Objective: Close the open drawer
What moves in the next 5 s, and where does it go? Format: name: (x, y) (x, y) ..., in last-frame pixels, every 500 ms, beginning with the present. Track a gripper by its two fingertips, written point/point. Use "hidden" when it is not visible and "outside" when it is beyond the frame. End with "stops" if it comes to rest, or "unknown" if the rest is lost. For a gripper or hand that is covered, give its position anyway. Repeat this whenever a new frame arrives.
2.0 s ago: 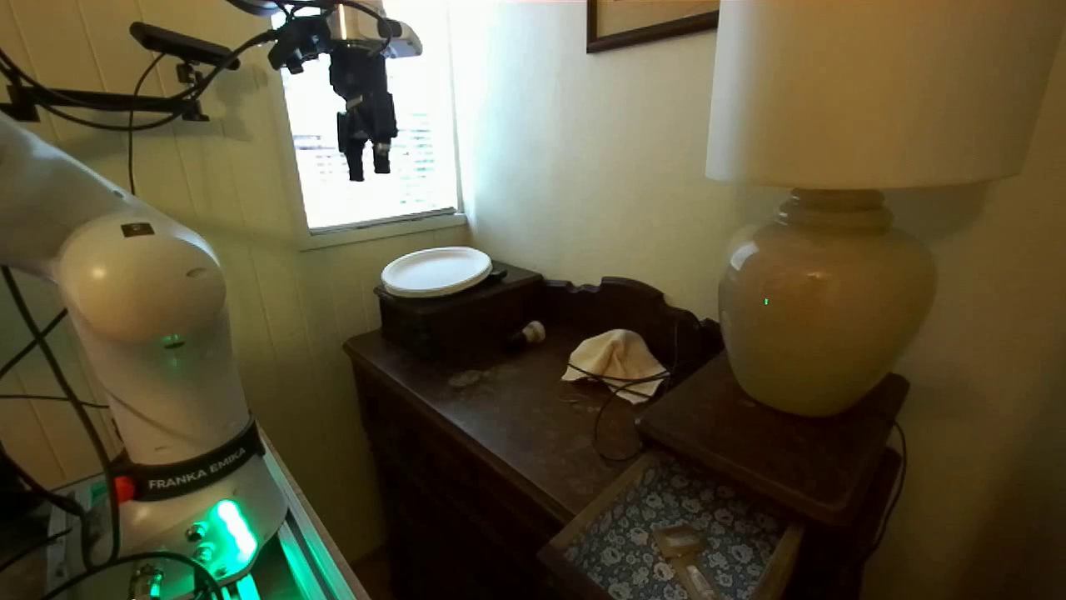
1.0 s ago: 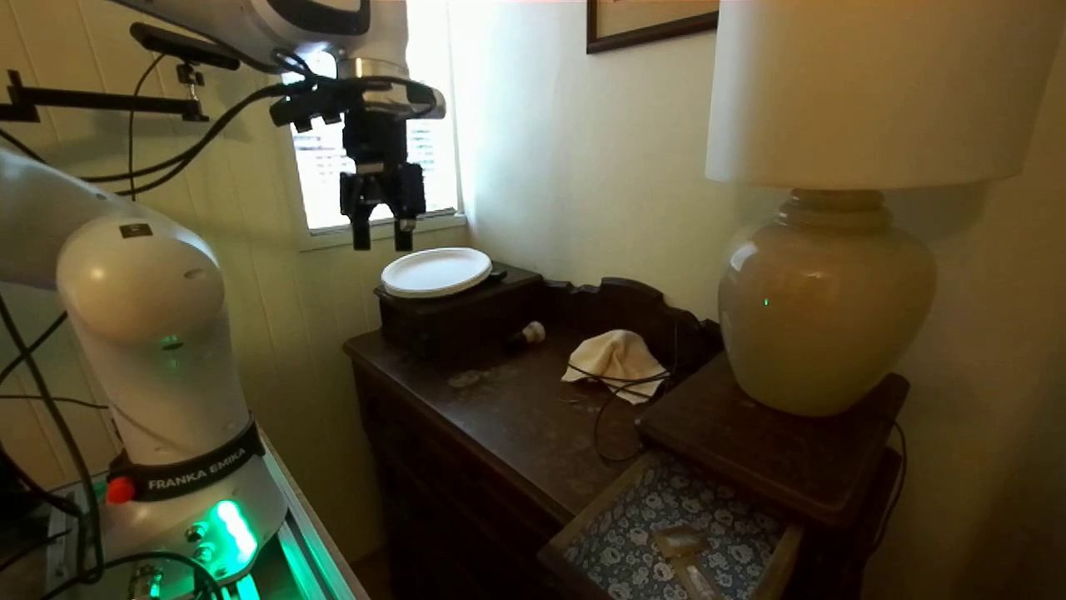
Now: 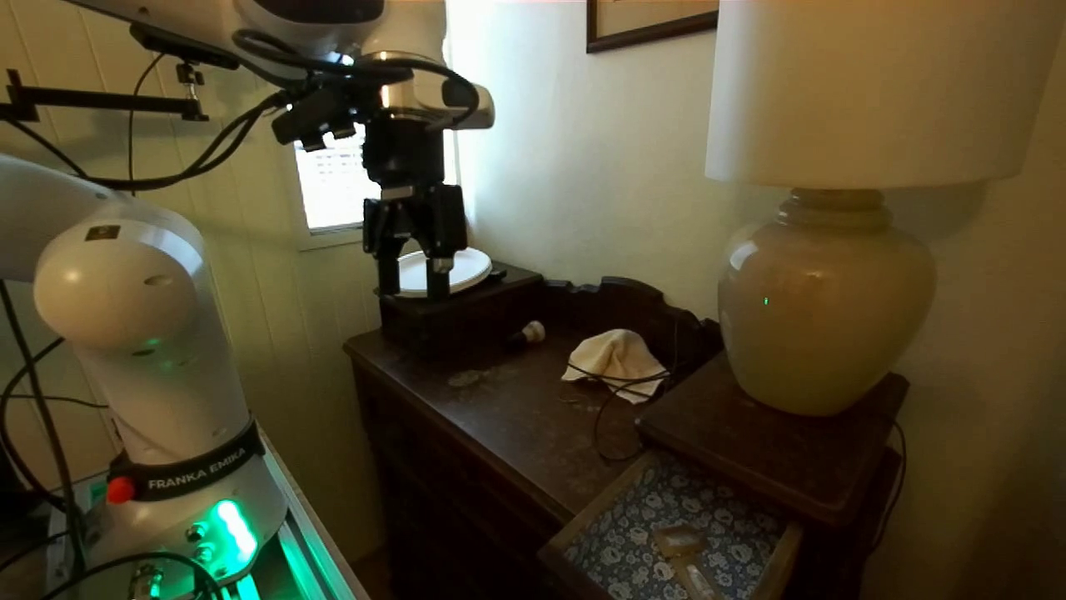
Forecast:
wooden drawer with blue floral lining: (676, 548) (676, 548) (676, 548) (676, 548) (676, 548) (677, 548) (679, 547) (680, 546) (685, 541) (692, 534) (695, 532)
gripper: (440, 297)/(395, 294) (460, 360)/(418, 339) (443, 472)/(413, 430) (511, 541)/(494, 525) (515, 547)/(514, 547) (524, 559)/(523, 557) outside/(519, 598) outside outside (634, 557)/(632, 556) (610, 530)/(609, 529)

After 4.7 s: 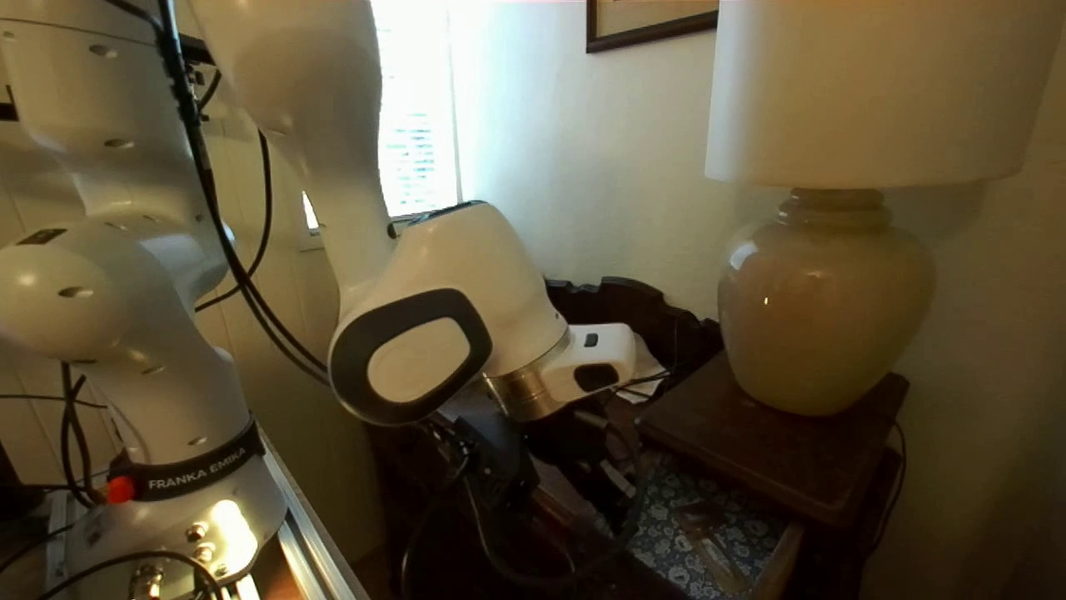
gripper: (628, 533)/(626, 532) (628, 536)/(627, 535) (606, 545)/(605, 543) (589, 553)/(589, 552) (593, 555)/(592, 554) (579, 582)/(578, 581) outside outside outside outside outside

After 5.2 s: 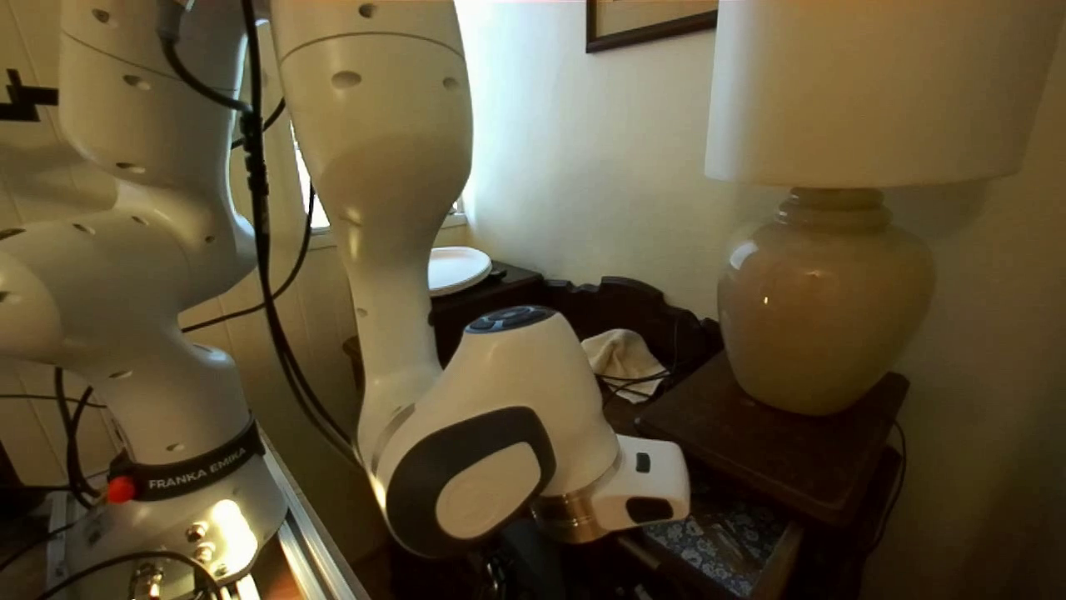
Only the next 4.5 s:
wooden drawer with blue floral lining: (711, 518) (729, 499) (744, 483) stops
gripper: outside (698, 597)/(695, 595) (721, 566)/(718, 564) (737, 545)/(735, 543) (743, 543)/(741, 541) (682, 554)/(680, 553) (541, 553)/(523, 532) (550, 565)/(519, 516) (554, 525)/(523, 477) (563, 469)/(527, 431)

